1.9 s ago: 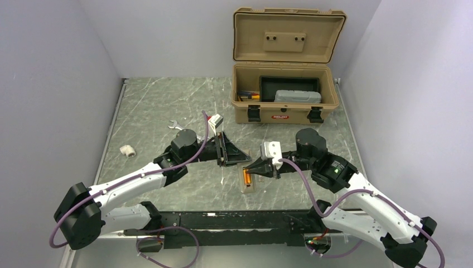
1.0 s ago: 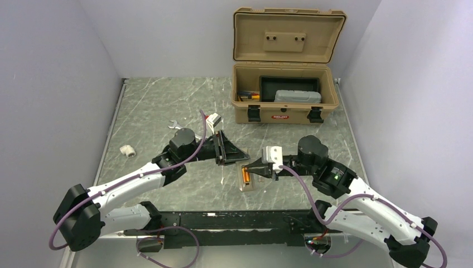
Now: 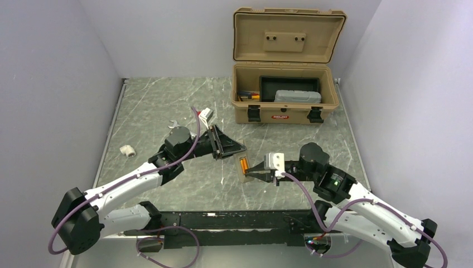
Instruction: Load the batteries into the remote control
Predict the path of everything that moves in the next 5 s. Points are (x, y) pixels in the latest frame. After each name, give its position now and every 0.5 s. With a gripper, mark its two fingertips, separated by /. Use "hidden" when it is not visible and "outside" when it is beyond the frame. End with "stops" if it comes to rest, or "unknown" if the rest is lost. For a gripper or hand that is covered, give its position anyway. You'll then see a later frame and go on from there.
beige remote control: (243, 161) (242, 158) (240, 157) (238, 156) (237, 155) (236, 155) (236, 155) (236, 159) (231, 171) (227, 175) (226, 175)
robot's left gripper: (245, 148)/(246, 146) (244, 145)/(245, 143) (240, 139)/(241, 139) (238, 140)/(240, 140) (238, 139)/(239, 139) (238, 139)/(239, 139) (238, 139)/(239, 139) (237, 143)/(239, 143) (233, 157)/(236, 157) (227, 160)/(229, 160) (226, 161)/(229, 161)
robot's right gripper: (244, 175)/(244, 172) (245, 175)/(245, 170) (247, 157)/(253, 146) (240, 160)/(248, 149) (239, 157)/(245, 151) (239, 156)/(242, 152) (239, 156)/(242, 153) (240, 159)/(247, 151) (257, 152)/(269, 150) (266, 178)/(274, 178) (260, 177)/(270, 177)

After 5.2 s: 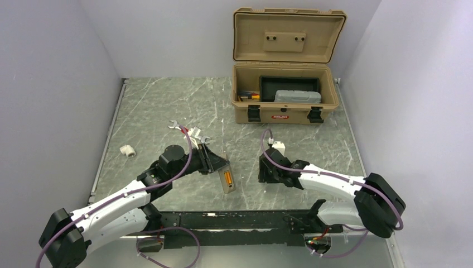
robot's right gripper: (259, 176)/(270, 176) (257, 174)/(267, 174) (259, 174)/(263, 174) (257, 173)/(260, 172) (254, 172)/(259, 172) (254, 173)/(259, 172) (255, 176)/(256, 176) (257, 173)/(259, 172) (253, 169)/(253, 169) stops

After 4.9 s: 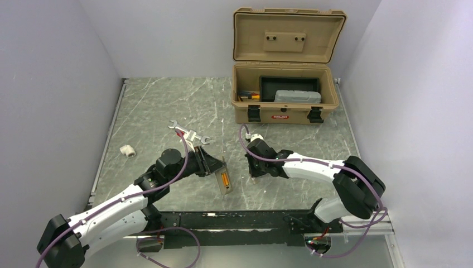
robot's left gripper: (223, 163)/(225, 163) (223, 163)/(225, 163) (222, 163)/(225, 163) (222, 164)/(225, 163) (222, 163)/(224, 163) (221, 162)/(224, 162) (220, 163)/(222, 162) (219, 163)/(222, 163) (219, 166)/(223, 166) (222, 172)/(225, 171) (216, 177)/(224, 175)
robot's right gripper: (250, 172)/(251, 172) (250, 169)/(250, 169) (249, 169)/(249, 169) (247, 167)/(247, 167) (246, 166)/(246, 166) (242, 166)/(242, 166) (238, 168)/(238, 168) (239, 158)/(244, 156) (252, 167)/(258, 165) stops

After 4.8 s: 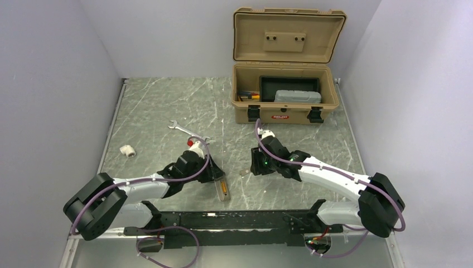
robot's left gripper: (219, 174)/(224, 173) (211, 177)/(224, 173) (200, 173)/(212, 170) (231, 171)/(235, 171) (238, 171)/(244, 171) (236, 174)/(242, 173) (236, 175)/(241, 174) (237, 174)/(242, 174) (239, 174)/(241, 174) stops
robot's right gripper: (251, 169)/(259, 168) (251, 169)/(259, 168) (253, 169)/(261, 167) (265, 156)/(273, 157) (274, 157)/(282, 158) (275, 159)/(283, 160) (275, 160)/(283, 161) (275, 161)/(284, 162) (275, 161)/(284, 162) (275, 161)/(284, 162) (266, 164)/(277, 165)

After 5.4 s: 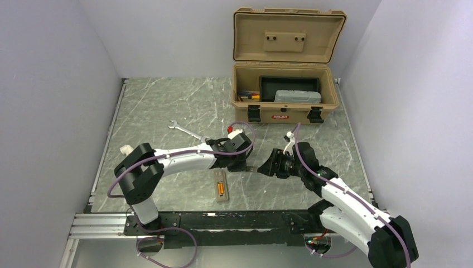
small beige battery cover: (250, 169) (251, 169) (252, 169) (252, 170) (253, 170) (258, 161) (254, 153) (249, 151) (246, 150) stops
robot's left gripper: (244, 169)/(244, 169) (247, 168)/(247, 168) (247, 170)/(247, 170) (249, 170)/(249, 170) (247, 170)/(251, 170) (243, 162)/(252, 160) (236, 153)/(252, 144) (239, 150)/(252, 141) (243, 147)/(250, 142) (244, 146)/(247, 143) (247, 145)/(248, 144)
robot's right gripper: (258, 170)/(267, 171) (257, 169)/(263, 170) (258, 169)/(261, 170) (257, 168)/(259, 169) (258, 168)/(258, 168) (264, 163)/(265, 163) (258, 153)/(259, 153) (254, 150)/(254, 149) (247, 150)/(247, 150) (245, 150)/(245, 150) (237, 162)/(242, 153)

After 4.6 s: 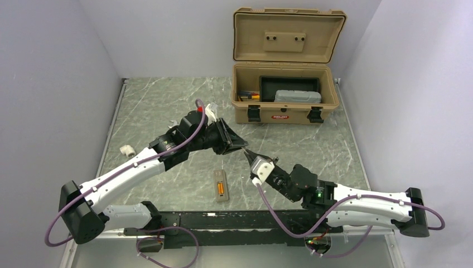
small beige battery cover: (243, 149) (242, 149) (241, 153) (241, 152) (242, 150) (242, 150) (243, 150) (248, 150) (247, 164) hidden hidden
robot's left gripper: (245, 146)/(247, 143) (247, 145)/(248, 144) (243, 146)/(244, 145) (241, 141)/(242, 141) (244, 142)/(245, 141) (246, 143)/(247, 143) (244, 144)/(249, 143) (236, 144)/(245, 141) (214, 140)/(223, 135) (202, 145)/(212, 140) (202, 150)/(212, 145)
robot's right gripper: (244, 151)/(245, 150) (235, 165)/(241, 154) (247, 152)/(255, 142) (239, 154)/(253, 145) (241, 153)/(254, 146) (237, 156)/(246, 150) (239, 155)/(243, 152) (244, 155)/(248, 152) (249, 167)/(250, 161) (252, 189)/(249, 185) (255, 197)/(251, 193)

